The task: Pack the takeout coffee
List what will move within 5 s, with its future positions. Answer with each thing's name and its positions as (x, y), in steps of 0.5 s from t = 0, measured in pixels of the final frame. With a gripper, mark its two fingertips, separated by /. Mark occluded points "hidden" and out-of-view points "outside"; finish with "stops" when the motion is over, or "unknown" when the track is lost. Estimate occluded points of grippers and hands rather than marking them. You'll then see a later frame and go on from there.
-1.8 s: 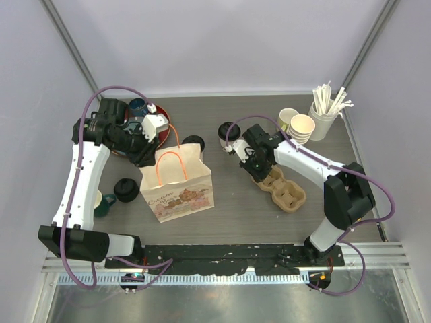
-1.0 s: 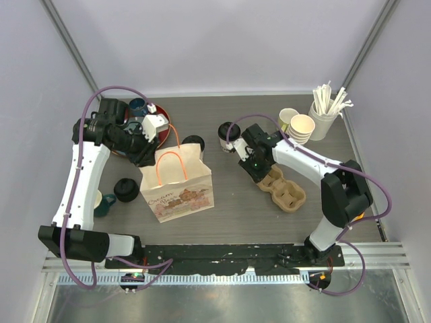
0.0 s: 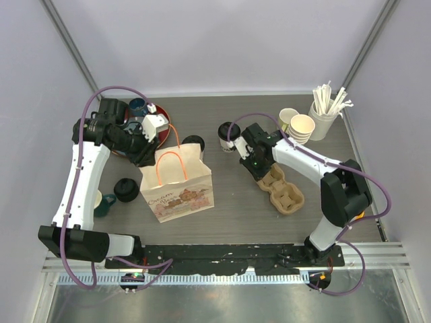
paper bag with orange handles: (177, 183) (177, 183) (177, 183) (177, 183) (177, 183) (177, 183) (177, 183) (176, 182) (176, 183) (170, 185) (168, 186)
brown pulp cup carrier: (279, 188) (279, 188) (279, 188) (279, 188) (278, 187) (273, 188) (262, 179) (255, 183) (259, 195) stops
brown pulp cup carrier: (279, 190) (279, 189) (279, 189) (279, 189) (279, 188) (276, 189) (275, 190) (278, 190) (282, 189) (274, 181) (272, 178)
robot's right gripper: (257, 179)/(258, 178) (262, 172)/(262, 172) (257, 178)/(264, 171) (260, 176)/(261, 176) (261, 174)/(261, 173) (269, 163)/(269, 163) (264, 143)/(265, 142) (240, 175)/(241, 175) (246, 182)/(246, 182) (245, 187)/(245, 187) (232, 198)/(233, 198)

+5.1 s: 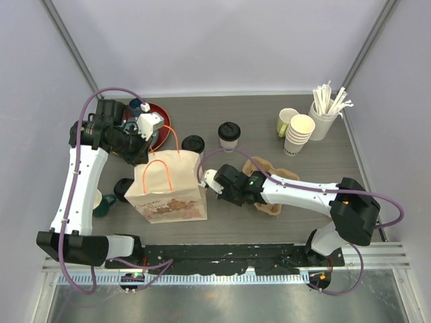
paper bag with orange handles: (168, 186) (175, 177) stops
brown pulp cup carrier: (259, 198) (275, 195) (270, 195) (259, 190) (255, 210) (251, 216) (249, 220) (248, 219) (249, 210) (246, 180) (206, 148)
brown pulp cup carrier: (272, 178) (290, 184) (295, 186) stops
robot's left gripper: (148, 161)/(148, 161) (148, 160)/(148, 160) (148, 159)/(148, 159) (148, 159)/(148, 159) (147, 158)/(147, 158) (146, 157)/(148, 158) (145, 155)/(149, 160) (143, 155)/(149, 160) (139, 150)/(149, 158) (134, 144)/(147, 153) (136, 152)/(148, 161)
robot's right gripper: (235, 195)/(235, 195) (258, 181)/(258, 181) (257, 179)/(257, 179) (252, 173)/(252, 173) (234, 205)/(234, 204) (226, 216)/(236, 199) (239, 213)/(259, 211) (242, 219)/(258, 219) (244, 211)/(253, 210) (248, 177)/(256, 176) (218, 125)/(227, 122)

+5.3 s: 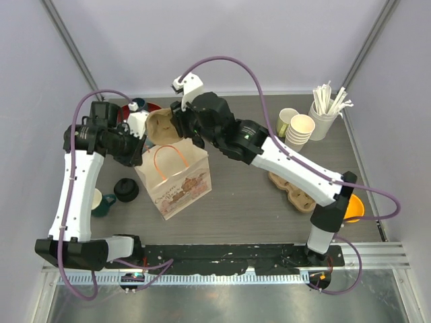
paper bag with orange handles: (174, 174) (175, 175) (177, 177) (177, 177) (178, 178) (181, 176) (185, 175) (186, 173) (184, 170) (184, 171) (187, 176)
brown pulp cup carrier: (181, 128) (179, 140) (175, 155) (174, 157) (177, 162) (185, 172) (190, 181) (190, 181) (189, 179) (189, 180) (192, 185)
robot's left gripper: (142, 162)/(143, 163) (143, 163)/(143, 163) (148, 161)/(148, 161) (148, 162)/(148, 162) (150, 162)/(150, 162) (151, 159)/(151, 159) (158, 157)/(158, 157) (159, 157)/(159, 157) (160, 157)/(160, 157) (156, 155)/(156, 155) (155, 155)/(155, 155)
robot's right gripper: (171, 121)/(179, 116) (169, 135)/(175, 131) (168, 153)/(174, 149) (158, 153)/(164, 147) (176, 154)/(182, 150) (190, 176)/(197, 172) (193, 184)/(200, 179) (200, 191)/(207, 186) (194, 194)/(206, 186) (191, 194)/(207, 180) (176, 177)/(194, 163)

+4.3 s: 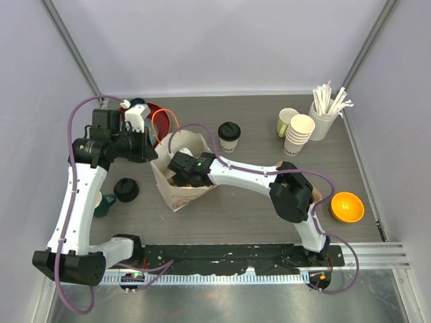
paper bag with orange handles: (183, 170) (186, 175) (188, 179) (188, 179) (188, 179) (188, 180) stops
brown pulp cup carrier: (189, 179) (191, 183) (193, 187) (193, 188) (193, 188) (193, 188) (193, 189) (193, 190) stops
robot's right gripper: (193, 196)/(209, 183) (179, 181)/(196, 167) (177, 174)/(196, 160) (173, 168)/(193, 153) (175, 170)/(193, 156) (179, 174)/(195, 161) (187, 169)/(194, 164) (189, 180)/(189, 180) (191, 189)/(192, 186) (196, 191)/(196, 191) (201, 194)/(201, 194)

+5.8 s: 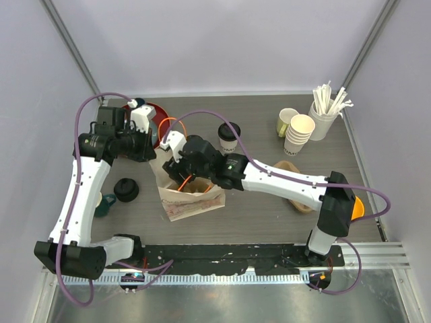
paper bag with orange handles: (188, 182) (190, 181) (191, 180) (181, 175) (179, 174) (179, 173) (180, 173) (180, 174) (181, 174) (182, 174) (192, 173)
white coffee cup with black lid: (229, 137) (229, 137) hidden (229, 137) (229, 137) (229, 137) (229, 137) (231, 136) (236, 138) (235, 134) (228, 117)
robot's left gripper: (156, 155)/(156, 155) (155, 156)/(155, 156) (154, 156)/(154, 156) (146, 158)/(146, 158) (144, 159)/(144, 159) (146, 159)/(146, 159) (147, 160)/(147, 160) (147, 161)/(147, 161) (147, 161)/(147, 161) (151, 162)/(151, 162) (164, 161)/(164, 161)
robot's right gripper: (170, 176)/(181, 162) (168, 167)/(182, 150) (170, 155)/(188, 141) (188, 131)/(205, 113) (215, 112)/(229, 109) (219, 113)/(228, 113) (220, 122)/(228, 121) (221, 126)/(226, 125) (228, 134)/(230, 133) (227, 133)/(228, 132) (223, 117)/(225, 115)

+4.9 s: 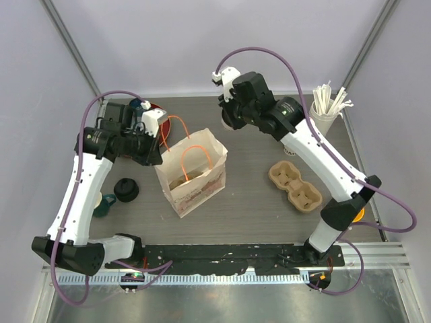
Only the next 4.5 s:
paper bag with orange handles: (191, 172) (200, 176) (203, 176) (203, 178) (206, 179) (211, 179) stops
brown pulp cup carrier: (193, 185) (200, 188) (203, 185) (205, 186) (208, 187) stops
white coffee cup with black lid: (231, 118) (207, 122) (193, 157) (189, 172) (191, 179) (195, 184) stops
robot's left gripper: (162, 161)/(162, 161) (171, 161)/(171, 161) (174, 160)/(174, 160) (175, 161)/(175, 161) (175, 159)/(175, 159) (179, 160)/(179, 160) (180, 160)/(180, 160) stops
robot's right gripper: (226, 118)/(228, 117) (209, 125)/(210, 123) (191, 161)/(192, 159) (189, 175)/(189, 173) (195, 190)/(195, 188) (195, 194)/(194, 193) (195, 193)/(194, 191) (192, 195)/(192, 194) (193, 199)/(190, 188) (193, 194)/(191, 179)

